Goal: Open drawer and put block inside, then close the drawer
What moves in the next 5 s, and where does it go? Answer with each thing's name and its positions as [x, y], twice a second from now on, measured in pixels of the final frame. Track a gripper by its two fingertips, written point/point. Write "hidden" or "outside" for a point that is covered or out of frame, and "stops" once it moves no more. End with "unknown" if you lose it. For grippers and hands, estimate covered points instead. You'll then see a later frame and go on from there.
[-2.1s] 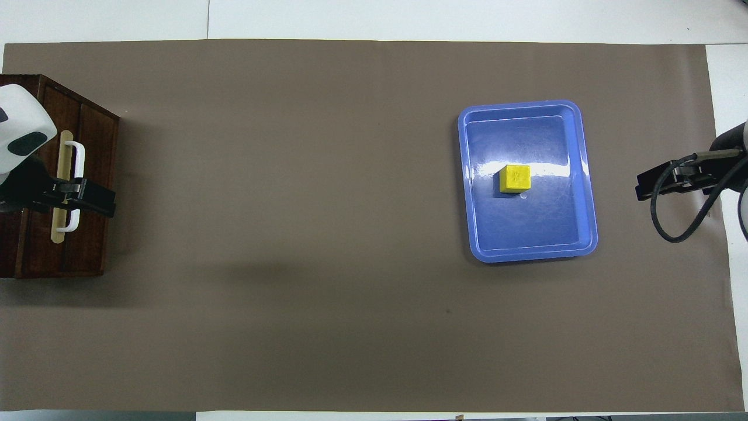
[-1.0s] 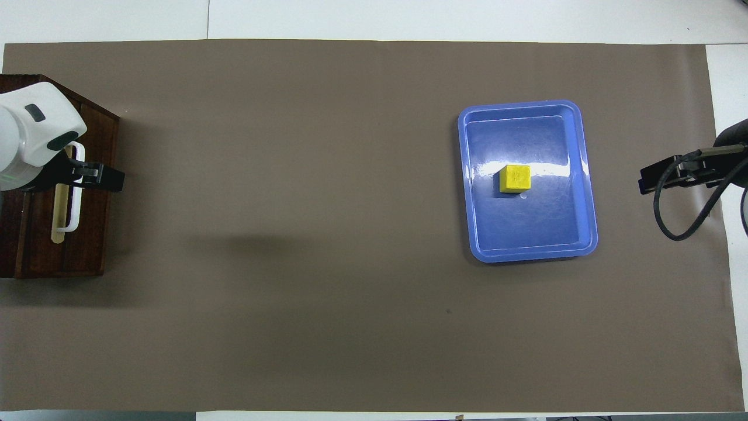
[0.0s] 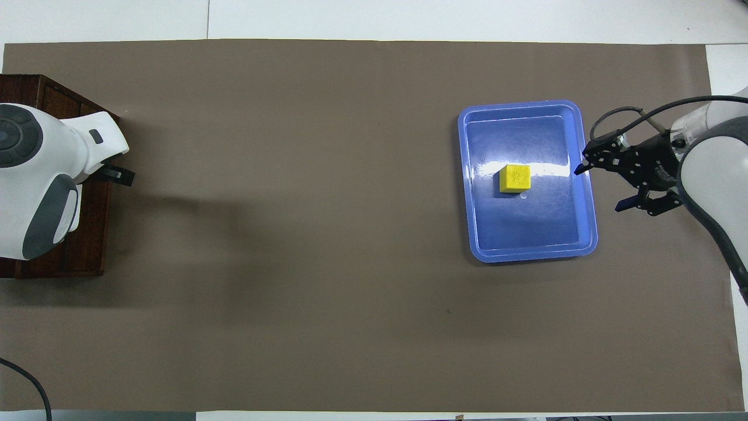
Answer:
yellow block: [515, 178] [515, 178] [515, 178] [515, 178] [515, 178] [515, 177] [514, 174] [506, 153] [427, 156] [376, 165] [365, 168]
wooden drawer with white handle: [44, 182] [45, 182] [72, 182] [88, 182] stops
robot's left gripper: [117, 175]/[64, 160] [129, 179]/[78, 166] [188, 175]/[139, 166] [210, 177]/[162, 170] [198, 167]/[144, 164] [202, 154]/[149, 172] [224, 151]/[187, 192] [247, 155]/[236, 207] [271, 159]/[273, 211] [319, 163]/[329, 213] [341, 157]/[353, 206]
robot's right gripper: [618, 204]/[579, 171] [568, 212]/[550, 169] [536, 205]/[527, 164] [531, 198]/[524, 158] [527, 201]/[520, 161] [522, 194]/[517, 170] [522, 189]/[517, 165] [516, 165]/[509, 139] [440, 169]/[431, 142] [387, 180]/[380, 151] [376, 185]/[371, 156]

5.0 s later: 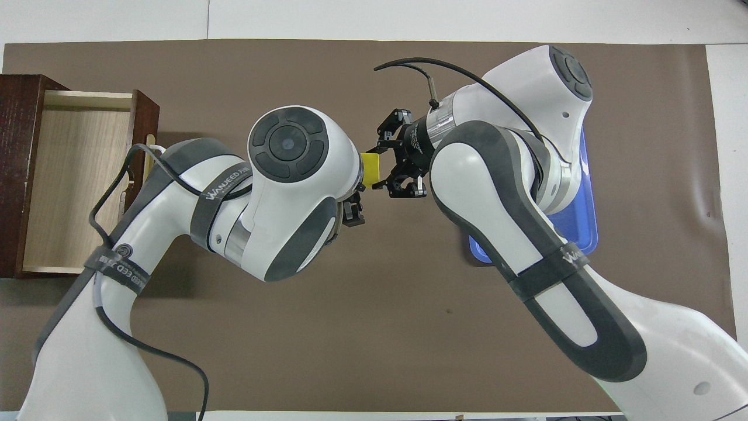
yellow block: [365, 168] [365, 168] [367, 168] [367, 169] [365, 170] [283, 152] [190, 136] [139, 161] [98, 183] [93, 196] [95, 199]
robot's left gripper: [342, 157]/[355, 205] [349, 148]/[361, 195] [353, 156]/[362, 195] [353, 159]/[360, 188] [355, 161]/[362, 189] [334, 156]/[338, 186] [176, 120]/[175, 152] [68, 129]/[64, 161] [101, 172]/[97, 201] [93, 185]/[91, 213] [88, 180]/[84, 216]
robot's right gripper: [376, 185]/[370, 156] [376, 184]/[371, 155] [377, 184]/[372, 155] [378, 185]/[373, 156] [381, 186]/[374, 149] [391, 185]/[383, 136] [432, 172]/[427, 123] [506, 184]/[488, 134] [595, 199]/[557, 157] [680, 187]/[620, 170] outside/[684, 189]

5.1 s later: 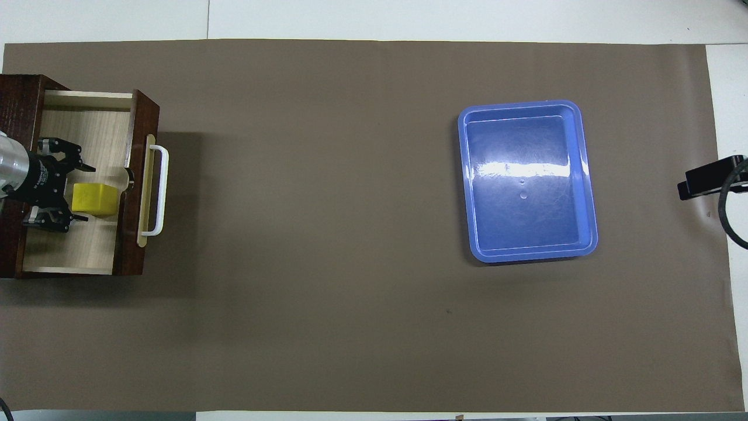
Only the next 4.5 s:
yellow block: [96, 199] [96, 199] [80, 198] hidden hidden hidden hidden hidden hidden hidden
wooden drawer with white handle: [91, 182] [91, 182] [82, 182] [57, 182] [46, 182] stops
robot's left gripper: [87, 172]/[81, 216] [160, 154]/[152, 202] [142, 163]/[134, 209] [83, 159]/[76, 206] [59, 163]/[48, 210] [107, 168]/[79, 212] [112, 190]/[57, 216] [138, 207]/[80, 215] [124, 207]/[65, 208] [118, 210]/[59, 207]
robot's right gripper: outside/[686, 191] [718, 179]/[656, 184] [724, 183]/[662, 185] stops

